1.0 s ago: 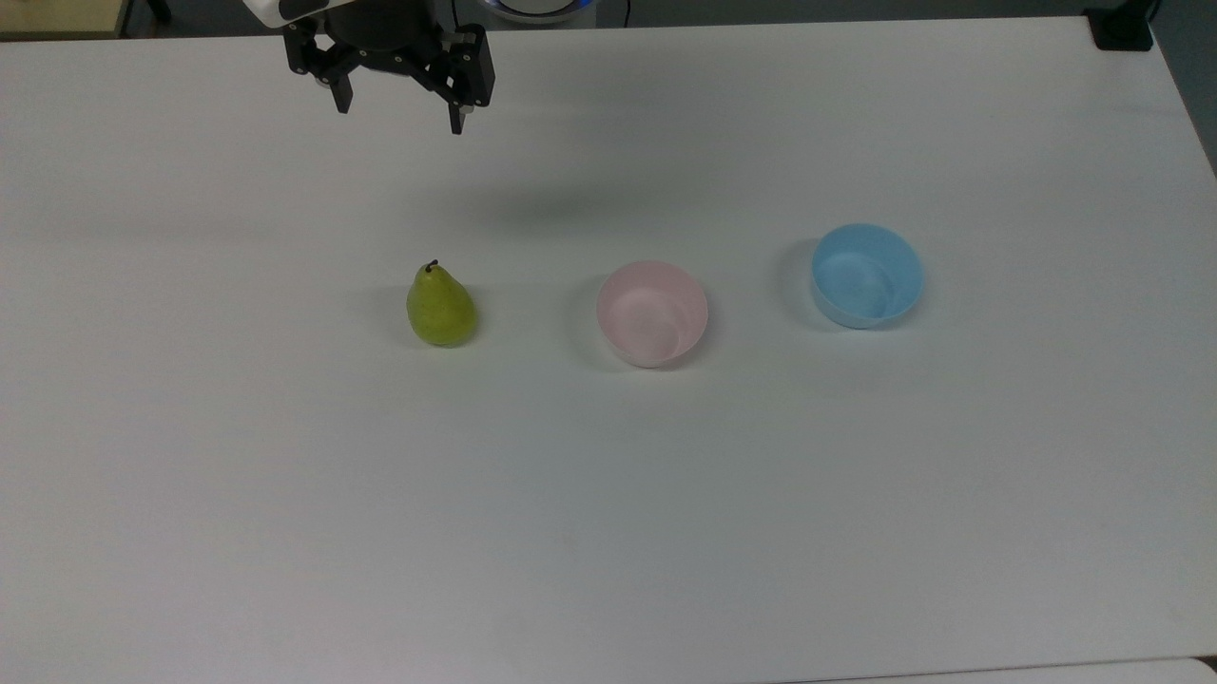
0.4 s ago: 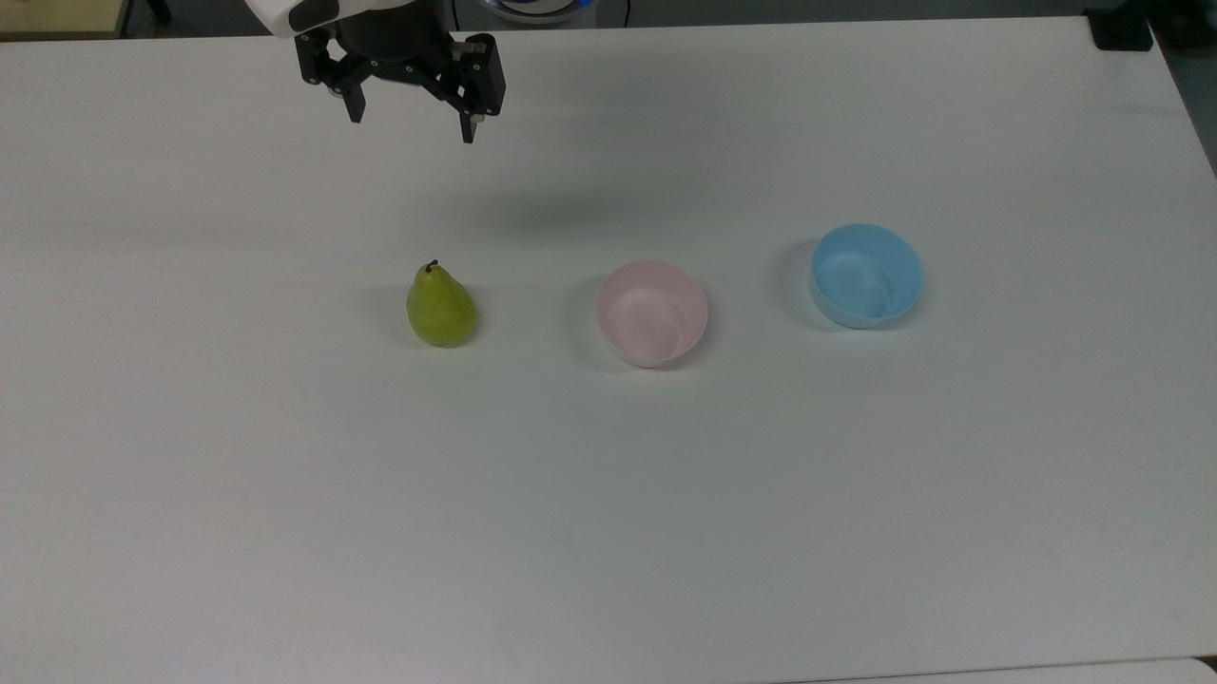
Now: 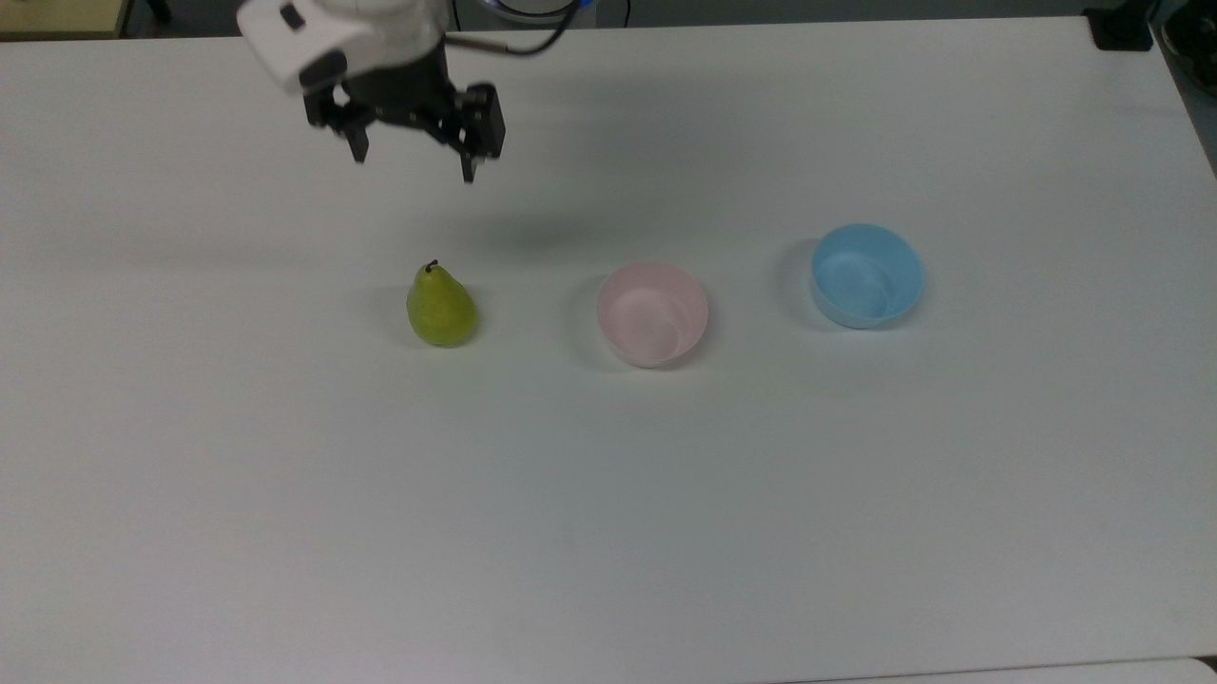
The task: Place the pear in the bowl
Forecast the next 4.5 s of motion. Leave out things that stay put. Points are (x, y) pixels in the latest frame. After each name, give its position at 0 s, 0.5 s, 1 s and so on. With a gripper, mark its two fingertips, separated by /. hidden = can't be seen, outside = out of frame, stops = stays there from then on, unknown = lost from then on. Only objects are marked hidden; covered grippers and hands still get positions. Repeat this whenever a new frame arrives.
green pear: (441, 308) (441, 308) (439, 308) (432, 308) (439, 270) (596, 259) (665, 300) (656, 319) stops
gripper: (368, 152)/(465, 170) (379, 263)/(465, 274) (385, 296)/(467, 303) (403, 306)/(464, 310) (397, 268)/(465, 275) (559, 259)/(627, 260) (634, 297)/(696, 297) (622, 316)/(703, 316) (600, 296)/(687, 299) (473, 202)/(570, 213)

